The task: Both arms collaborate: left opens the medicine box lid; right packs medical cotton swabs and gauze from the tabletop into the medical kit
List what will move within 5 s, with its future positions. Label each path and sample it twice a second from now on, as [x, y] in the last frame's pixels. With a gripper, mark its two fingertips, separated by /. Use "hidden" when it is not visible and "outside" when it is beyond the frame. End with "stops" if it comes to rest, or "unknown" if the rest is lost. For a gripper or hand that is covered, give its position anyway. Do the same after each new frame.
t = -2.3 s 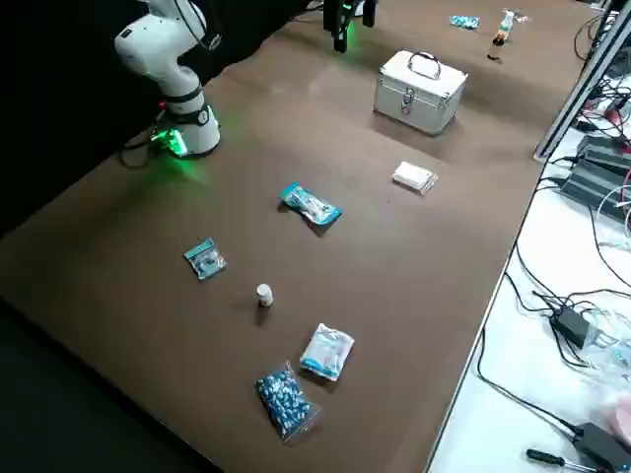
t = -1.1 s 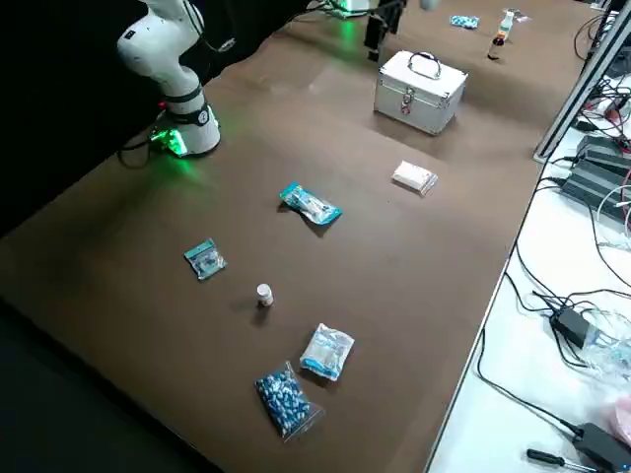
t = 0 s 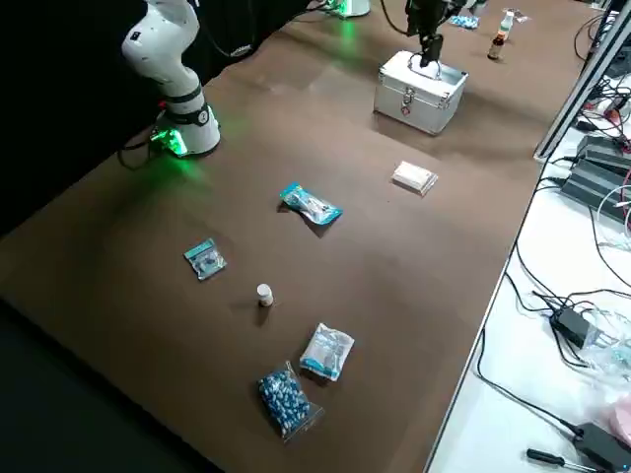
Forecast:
silver medicine box: [420, 93] [420, 93] [420, 93] [420, 93] [420, 93] [420, 93] [421, 91] [422, 87] [425, 81] [428, 76] [429, 74]
robot's left gripper: [448, 13]/[455, 11] [439, 38]/[442, 36] [434, 55]/[439, 52] [435, 59]/[438, 56] [431, 62]/[433, 60] [429, 62]/[430, 61] [430, 59]/[431, 58] [437, 47]/[438, 46] [446, 35]/[447, 34] [450, 32]/[451, 30] [474, 9]/[478, 5]
robot's right gripper: [423, 65]/[411, 36] [436, 66]/[409, 48] [428, 85]/[402, 69] [417, 98]/[394, 83] [416, 102]/[393, 90] [413, 100]/[393, 89] [413, 100]/[398, 92] stops

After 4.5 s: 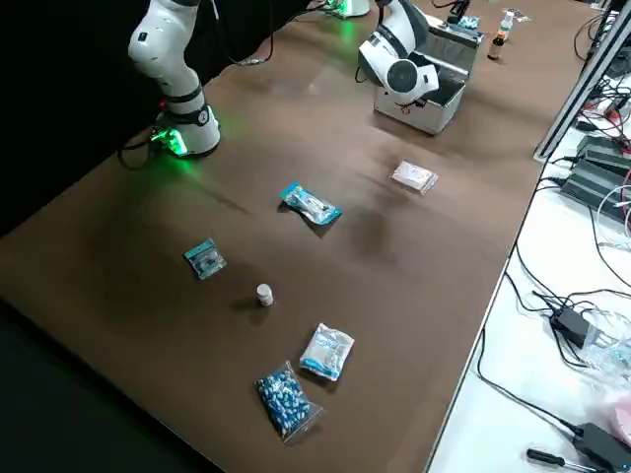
robot's left gripper: [449, 32]/[450, 31] [472, 11]/[476, 7] outside outside outside outside outside outside outside stops
robot's right gripper: [413, 100]/[400, 94] [412, 100]/[400, 94] [412, 100]/[400, 94] [412, 100]/[399, 93] [420, 100]/[396, 88] [441, 84]/[411, 74] [445, 94]/[417, 75] [435, 85]/[410, 57] [403, 93]/[400, 57] [370, 119]/[382, 89] [331, 157]/[349, 133]

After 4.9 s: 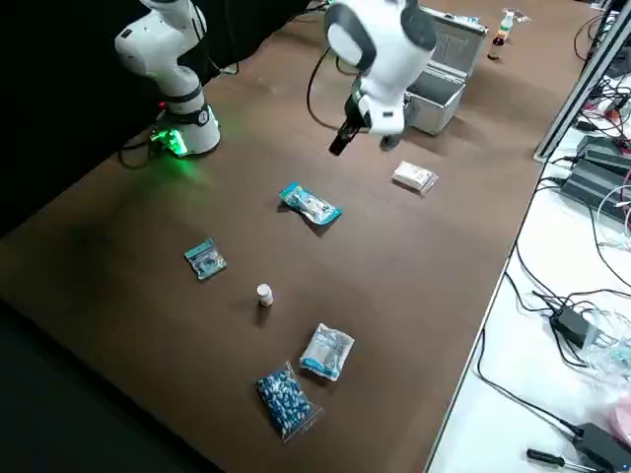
blue cotton swab packet: [311, 204] [311, 204] [311, 204] [310, 204] [315, 199] [358, 158] [386, 127] [401, 103] [417, 80] hidden hidden
robot's right gripper: [335, 152]/[352, 128] [314, 192]/[330, 173] [306, 200]/[321, 187] [301, 206]/[315, 195] [304, 204]/[307, 201] [334, 175]/[336, 174] [400, 107]/[401, 106] [429, 79]/[431, 78] [424, 75]/[425, 74] [417, 76]/[422, 71] [418, 86]/[431, 75]

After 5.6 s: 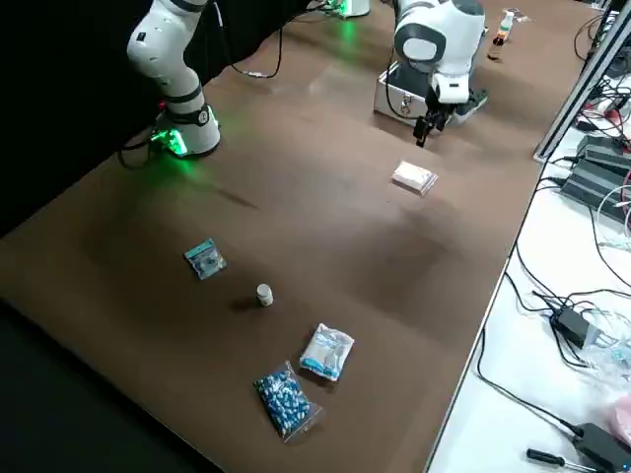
white gauze packet: [415, 177] [415, 177] [415, 177] [417, 173] [424, 153] [432, 133] [433, 104] [432, 80] hidden hidden hidden
robot's right gripper: [421, 145]/[439, 130] [419, 173]/[432, 155] [414, 181]/[427, 163] [410, 184]/[423, 167] [413, 182]/[421, 171] [426, 148]/[434, 140] [434, 94]/[443, 86] [425, 83]/[436, 72] [418, 84]/[434, 69] [422, 74]/[440, 58] [426, 67]/[447, 50]

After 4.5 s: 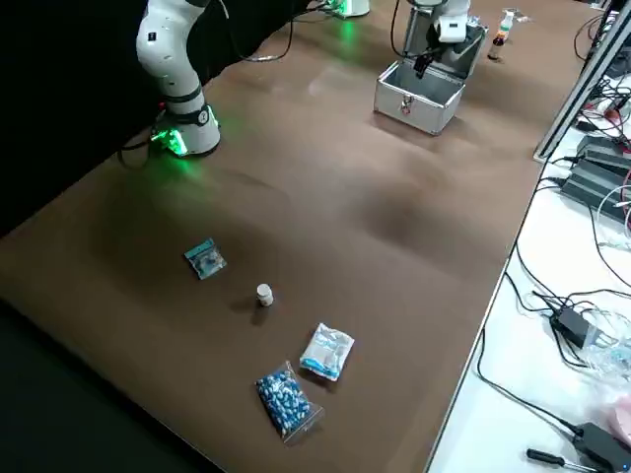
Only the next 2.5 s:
robot's right gripper: [421, 75]/[438, 60] [426, 67]/[448, 50] [398, 85]/[420, 65] [365, 66]/[392, 45] [356, 46]/[383, 24] [353, 57]/[376, 35]

